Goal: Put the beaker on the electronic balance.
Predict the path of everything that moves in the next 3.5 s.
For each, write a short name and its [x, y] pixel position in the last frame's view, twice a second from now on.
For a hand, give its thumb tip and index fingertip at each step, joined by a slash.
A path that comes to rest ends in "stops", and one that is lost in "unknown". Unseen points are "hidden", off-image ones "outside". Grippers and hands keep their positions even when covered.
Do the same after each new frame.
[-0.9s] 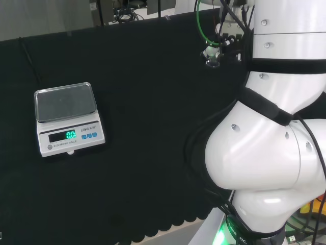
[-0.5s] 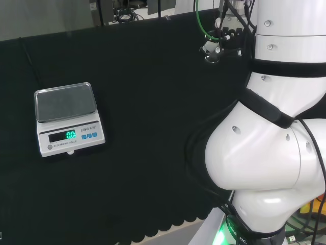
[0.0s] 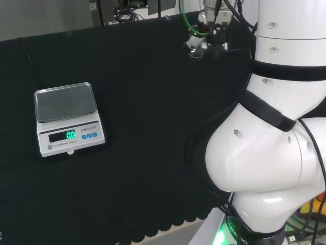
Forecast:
clear glass beaker: [196, 46] [152, 46] [112, 61] [83, 76] [72, 88] [65, 96] stops
five-fingered robot hand: [186, 47]/[199, 39] [143, 51]/[152, 39] [106, 69]/[110, 51] [78, 86]/[78, 64] [67, 98]/[66, 76] [61, 105]/[58, 84] [61, 106]/[57, 84] [58, 102]/[52, 77]

